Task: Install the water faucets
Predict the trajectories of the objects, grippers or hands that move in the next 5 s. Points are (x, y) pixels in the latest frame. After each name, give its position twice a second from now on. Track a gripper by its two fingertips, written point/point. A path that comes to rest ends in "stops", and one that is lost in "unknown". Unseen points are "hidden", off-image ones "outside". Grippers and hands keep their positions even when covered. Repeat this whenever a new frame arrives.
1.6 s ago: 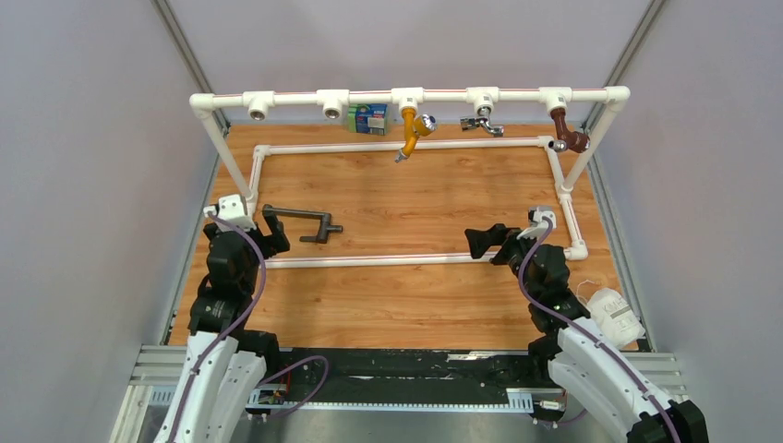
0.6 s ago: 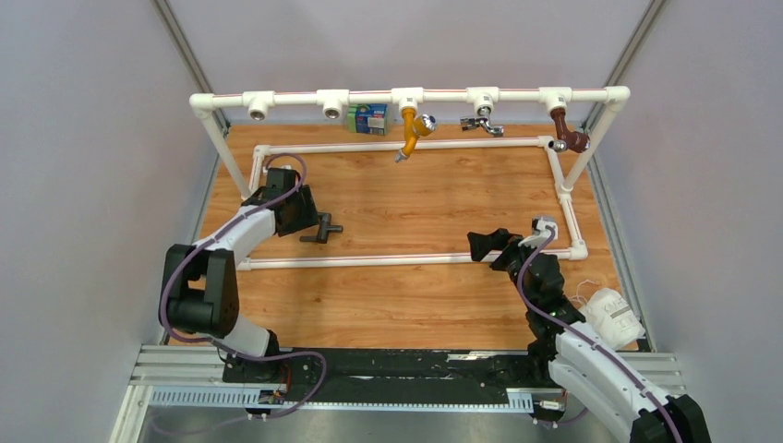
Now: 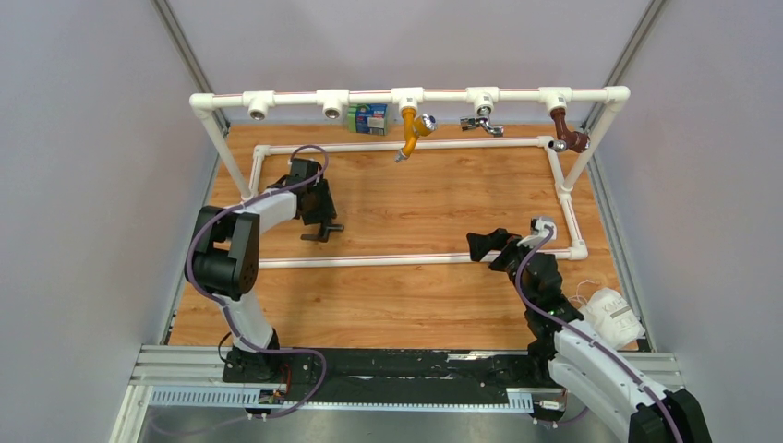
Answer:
dark grey long-spout faucet: (307, 221) (324, 221) (342, 221) (358, 221) (364, 222) (370, 221) (379, 223) (388, 225) (390, 223) (394, 223) (396, 223)
robot's left gripper: (321, 220)/(335, 216) (340, 224)/(340, 223) (361, 208)/(362, 208) (374, 213)/(376, 212) (379, 216)/(383, 215) (380, 216)/(383, 215) (352, 187)/(378, 198) (355, 203)/(373, 231) (378, 227)/(390, 257) (399, 214)/(412, 239) (413, 218)/(421, 234)
robot's right gripper: (469, 234)/(496, 239) (454, 240)/(480, 241) (390, 235)/(410, 226) (378, 228)/(389, 222) (377, 227)/(388, 222) (383, 223)/(387, 221) (405, 221)/(409, 220) (415, 221)/(418, 222) (419, 215)/(422, 215) stops

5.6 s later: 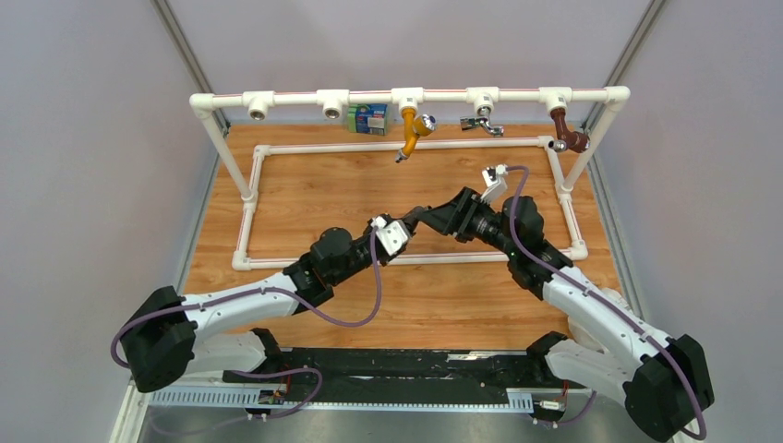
dark grey long-spout faucet: (394, 229) (385, 234) (387, 239) (387, 243) (386, 244) (385, 244) (383, 244) (380, 244) (371, 244) (333, 243) (299, 255)
robot's left gripper: (407, 219)/(415, 231) (389, 209)/(398, 218) (398, 220)/(406, 229) (399, 219)/(406, 228) (376, 213)/(398, 240) (375, 213)/(398, 240) (399, 207)/(417, 230) (410, 213)/(415, 221) (399, 213)/(406, 220) (342, 206)/(351, 207) (303, 224)/(311, 221)
robot's right gripper: (419, 213)/(431, 217) (423, 203)/(435, 197) (412, 202)/(419, 199) (408, 208)/(410, 208) (416, 207)/(417, 208) (419, 204)/(420, 206) (411, 210)/(412, 212) (410, 210)/(411, 211) (406, 207)/(412, 212) (403, 215)/(422, 201) (385, 271)/(402, 250)

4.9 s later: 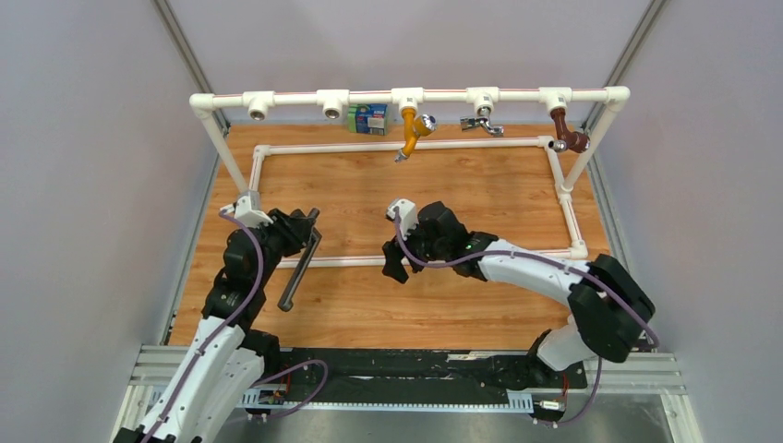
dark grey long-spout faucet: (300, 253) (296, 259) (294, 255) (297, 243) (297, 224) (294, 209) (291, 195) (285, 185) (284, 169) stops
white pipe frame with mounted taps: (410, 169) (410, 170) (419, 176) (436, 187) (438, 190) (438, 190) (438, 190) (438, 189) (442, 182) stops
robot's left gripper: (304, 221)/(312, 218) (299, 229)/(307, 226) (295, 224)/(304, 220) (299, 208)/(307, 204) (295, 189)/(302, 184) (290, 172)/(296, 166) (286, 156)/(291, 151) (275, 145)/(281, 139) (281, 128)/(286, 121) stops
robot's right gripper: (385, 269)/(402, 249) (395, 268)/(409, 252) (404, 273)/(413, 263) (412, 281)/(422, 271) (379, 264)/(388, 237) (350, 166)/(365, 130) (390, 134)/(405, 101) (390, 120)/(398, 103) (396, 112)/(404, 95) stops

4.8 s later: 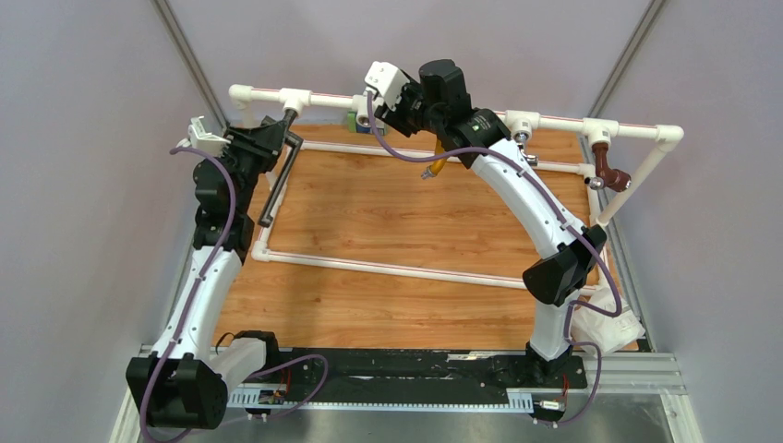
dark grey long-spout faucet: (281, 166) (281, 165) (298, 164) (293, 162) (306, 155) (297, 159) (297, 156) (296, 153) (293, 154) (292, 155) (309, 153)
robot's left gripper: (277, 127)/(281, 120) (279, 125)/(284, 119) (286, 128)/(288, 121) (285, 129)/(282, 119) (294, 128)/(290, 118) (291, 128)/(286, 118) (292, 125)/(288, 114) (291, 121)/(287, 110) (291, 121)/(288, 111) (290, 120)/(289, 110) (299, 121)/(299, 111)

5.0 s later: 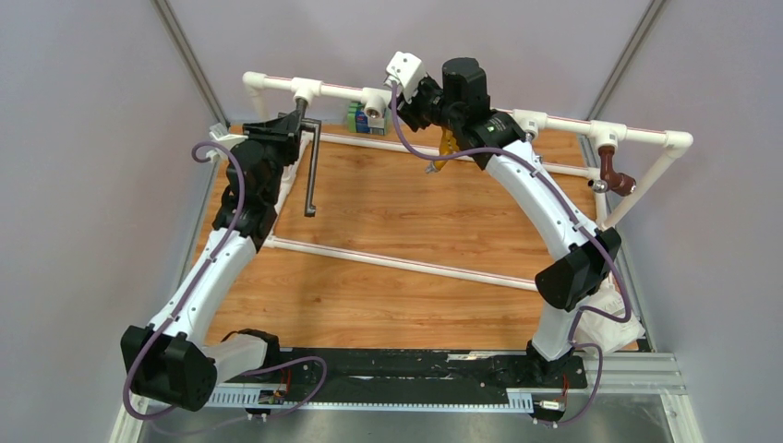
dark grey long-spout faucet: (310, 153) (308, 151) (307, 150) (303, 149) (299, 148) (295, 147) (289, 145) (281, 139) stops
robot's left gripper: (299, 121)/(299, 111) (299, 120)/(299, 110) (300, 118)/(301, 107) (300, 116)/(302, 106) (299, 115)/(304, 107) (298, 112)/(307, 107) (301, 110)/(313, 111) (304, 110)/(314, 119) (304, 110)/(311, 121) (314, 109)/(329, 131) (316, 103)/(346, 134)

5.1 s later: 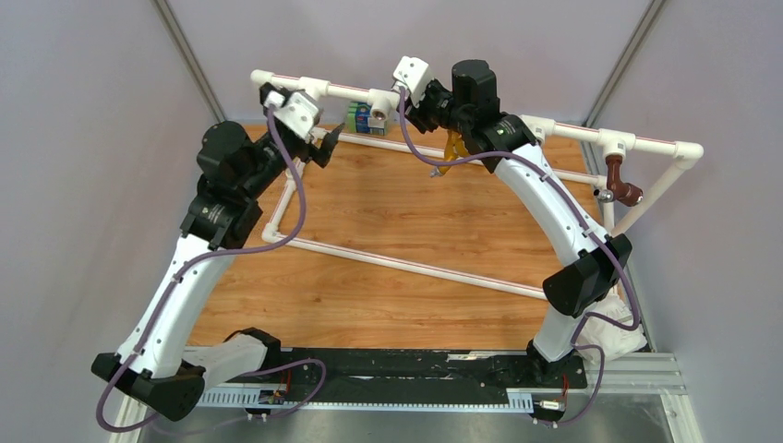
robot's left gripper: (307, 94)/(343, 124) (217, 101)/(253, 92) (231, 134)/(253, 121) (261, 151)/(276, 141) (276, 142)/(276, 142) (273, 137)/(275, 137) (276, 128)/(278, 129) (297, 107)/(323, 127) (237, 97)/(279, 99) (269, 107)/(294, 103) (294, 103)/(303, 103)

